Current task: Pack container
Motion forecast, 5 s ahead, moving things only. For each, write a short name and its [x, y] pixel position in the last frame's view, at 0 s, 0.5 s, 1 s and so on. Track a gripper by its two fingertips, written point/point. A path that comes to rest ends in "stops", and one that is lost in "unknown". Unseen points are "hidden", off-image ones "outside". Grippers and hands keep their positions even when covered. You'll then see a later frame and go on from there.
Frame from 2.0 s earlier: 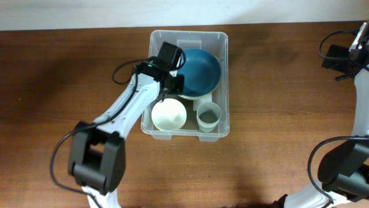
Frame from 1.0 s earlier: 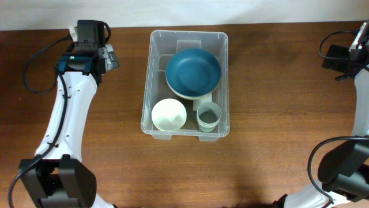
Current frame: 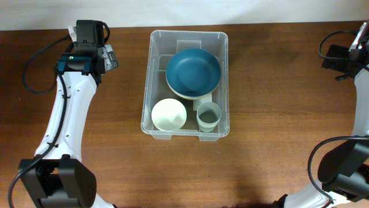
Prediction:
robot's right gripper: [332, 59]/[364, 68] [331, 59]/[364, 68] [341, 34]/outside [368, 90]/outside [311, 105]/[358, 110] [270, 116]/[307, 112] [263, 122]/[297, 118] [258, 127]/[289, 123] stops

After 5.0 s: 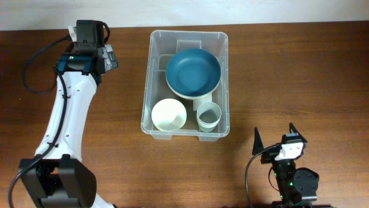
robot's left gripper: [74, 67]/[104, 58] [76, 67]/[106, 58] [48, 84]/[85, 69] [58, 136]/[93, 120] [78, 135]/[106, 122] [83, 139]/[111, 128] [79, 137]/[110, 129] stops

